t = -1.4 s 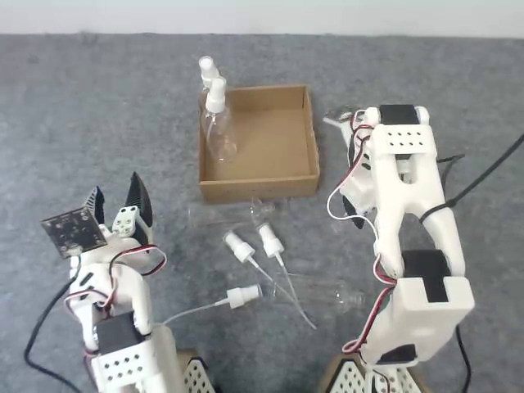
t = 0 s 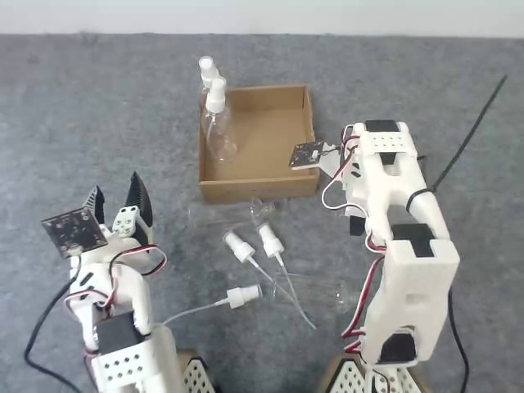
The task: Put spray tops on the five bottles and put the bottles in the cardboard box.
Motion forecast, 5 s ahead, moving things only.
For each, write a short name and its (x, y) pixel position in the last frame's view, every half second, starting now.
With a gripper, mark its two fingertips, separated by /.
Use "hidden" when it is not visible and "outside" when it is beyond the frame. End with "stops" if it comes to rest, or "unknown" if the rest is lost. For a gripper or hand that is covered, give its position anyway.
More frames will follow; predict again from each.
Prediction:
clear plastic bottle: (390, 210) (390, 210) (390, 210) (390, 210) (390, 210) (391, 210) (398, 217) (390, 225) hidden (336, 229) (329, 220)
right gripper: (357, 235)/(400, 208) (356, 234)/(398, 205) (355, 232)/(396, 203) (355, 232)/(395, 202) (356, 232)/(396, 203) (356, 234)/(396, 204) (359, 230)/(399, 205) (348, 230)/(386, 205) (322, 238)/(357, 213) (305, 221)/(338, 198) (297, 215)/(331, 193)

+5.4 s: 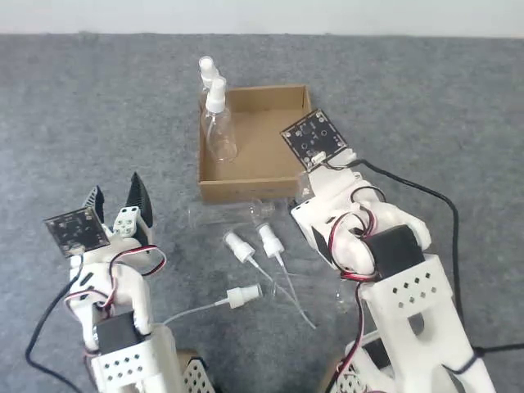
clear plastic bottle: (323, 208) (333, 211) (344, 214) (362, 212) (382, 208) (394, 205) stops
left gripper: (97, 186)/(135, 172) (100, 185)/(137, 172) (102, 184)/(140, 171) (128, 186)/(167, 183) (161, 188)/(200, 198) (197, 214)/(228, 237) (229, 252)/(248, 283) (234, 268)/(248, 301) (238, 283)/(248, 318) (238, 288)/(245, 313) (239, 284)/(246, 302)
right gripper: (292, 201)/(327, 181) (303, 201)/(340, 185) (314, 202)/(353, 189) (335, 195)/(376, 188) (359, 185)/(402, 186) (374, 180)/(418, 185) (382, 177)/(426, 185) stops

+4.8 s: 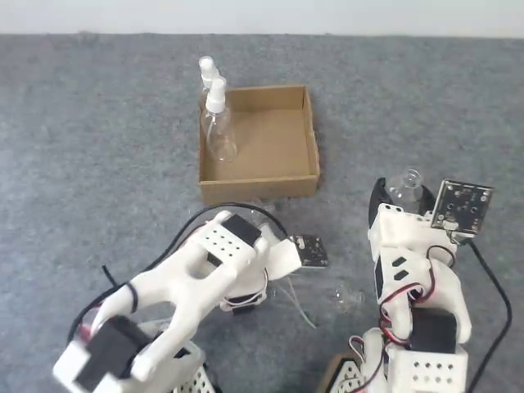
clear plastic bottle: (400, 204) (394, 204) (389, 203) (382, 204) (373, 205) (363, 207) (351, 211) (336, 217) (318, 224) stops
white spray top with tube: hidden hidden hidden hidden (178, 190) (179, 184) (178, 168) (176, 157) (174, 152) (207, 162) (215, 162)
left gripper: (238, 291)/(243, 309) (239, 275)/(250, 291) (241, 259)/(256, 272) (213, 229)/(236, 237) (179, 195)/(209, 199) (162, 176)/(195, 174) (159, 162)/(191, 155) (159, 154)/(190, 143) (161, 152)/(189, 138) (192, 161)/(222, 151) (198, 162)/(229, 152)
right gripper: (382, 178)/(424, 186) (376, 178)/(418, 184) (370, 178)/(412, 183) (361, 180)/(404, 183) (352, 182)/(394, 183) (341, 184)/(383, 184) (328, 189)/(369, 187) (312, 200)/(349, 191) (293, 214)/(325, 195) stops

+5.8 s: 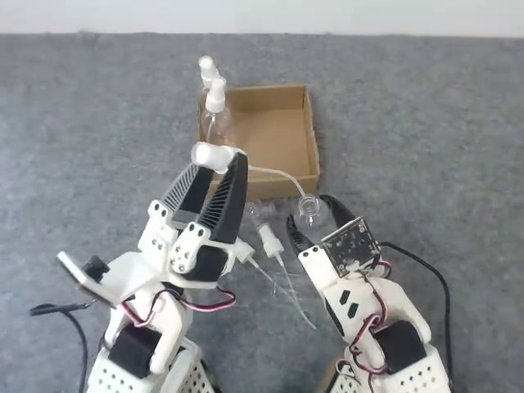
clear plastic bottle: (314, 224) (314, 224) (314, 224) (314, 224) (314, 224) (314, 224) (312, 227) (309, 230) stops
white spray top with tube: (227, 162) (233, 164) (233, 164) (242, 171) (261, 182) (280, 193) (286, 199) (290, 205) (292, 212) (292, 216) (293, 217)
left gripper: (209, 162)/(241, 152) (215, 164)/(247, 155) (215, 164)/(246, 155) (225, 169)/(257, 163) (244, 178)/(276, 176) (264, 187)/(296, 189) (271, 192)/(302, 196) (277, 198)/(305, 203) (281, 207)/(311, 213) (280, 212)/(312, 222) (278, 212)/(308, 225)
right gripper: (290, 214)/(322, 195) (290, 214)/(322, 195) (290, 214)/(322, 195) (290, 214)/(322, 195) (290, 214)/(322, 195) (290, 214)/(322, 195) (287, 217)/(318, 197) (284, 220)/(314, 199) (280, 223)/(307, 202) stops

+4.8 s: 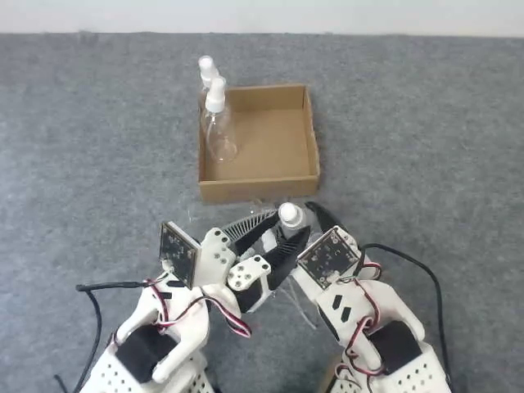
clear plastic bottle: (306, 232) (306, 232) (307, 232) (308, 232) (308, 232) (307, 232) (311, 229) (320, 215) (314, 202) (298, 179) (274, 161)
white spray top with tube: (293, 218) (292, 217) (294, 217) (295, 217) (296, 218) (295, 218) (301, 216) (317, 205) (319, 201) (304, 179) (275, 153)
left gripper: (279, 212)/(309, 227) (277, 211)/(307, 223) (280, 208)/(303, 218) (284, 205)/(301, 214) (285, 206)/(303, 216) (267, 206)/(302, 223) (249, 209)/(291, 223) (198, 193)/(242, 193) (140, 177)/(184, 164) (116, 171)/(161, 154) (116, 171)/(161, 154)
right gripper: (279, 223)/(306, 202) (279, 223)/(306, 202) (280, 224)/(307, 203) (280, 224)/(308, 203) (280, 224)/(308, 203) (279, 224)/(307, 202) (283, 220)/(313, 198) (293, 204)/(325, 184) (288, 194)/(323, 171) (271, 173)/(306, 150) (246, 153)/(279, 129)

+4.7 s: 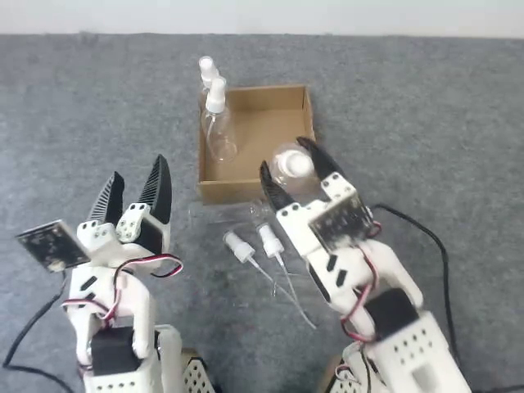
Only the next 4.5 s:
clear plastic bottle: (291, 166) (263, 157) (236, 154) (221, 153) (217, 157) (217, 161) (218, 165) stops
white spray top with tube: (296, 165) (262, 146) (230, 132) (212, 125) (207, 127) (207, 131) (208, 135) (207, 136) hidden hidden
left gripper: (116, 171)/(161, 154) (116, 171)/(161, 154) (116, 171)/(161, 154) (114, 172)/(159, 154) (101, 175)/(144, 154) stops
right gripper: (264, 161)/(298, 138) (234, 148)/(266, 124) (208, 142)/(239, 116) (196, 138)/(226, 114) (191, 140)/(222, 118) (192, 146)/(222, 124) (193, 152)/(223, 130) (192, 152)/(223, 131) (199, 154)/(237, 129) (197, 163)/(235, 136)

